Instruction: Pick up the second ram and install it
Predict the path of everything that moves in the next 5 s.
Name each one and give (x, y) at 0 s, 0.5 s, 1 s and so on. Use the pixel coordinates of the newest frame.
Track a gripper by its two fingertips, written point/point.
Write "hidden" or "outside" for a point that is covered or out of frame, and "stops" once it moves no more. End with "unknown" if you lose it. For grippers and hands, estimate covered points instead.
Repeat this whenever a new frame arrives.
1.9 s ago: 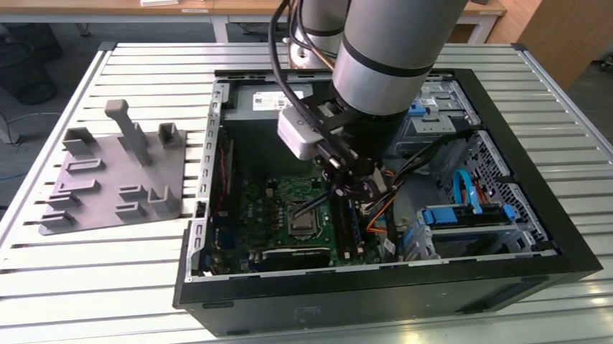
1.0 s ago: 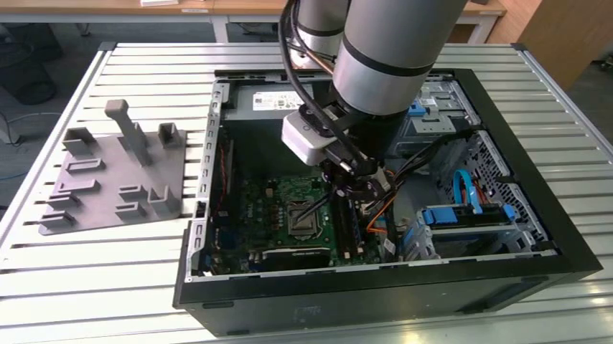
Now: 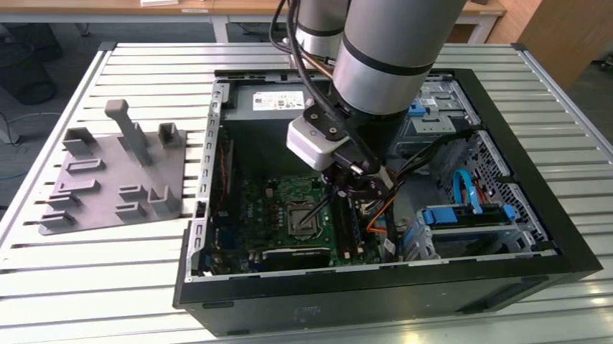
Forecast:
gripper: (331, 200)/(333, 202) (331, 201)/(333, 202) (331, 202)/(333, 203) (331, 203)/(333, 204) (331, 202)/(334, 204) (331, 200)/(333, 201) (330, 194)/(332, 195) stops

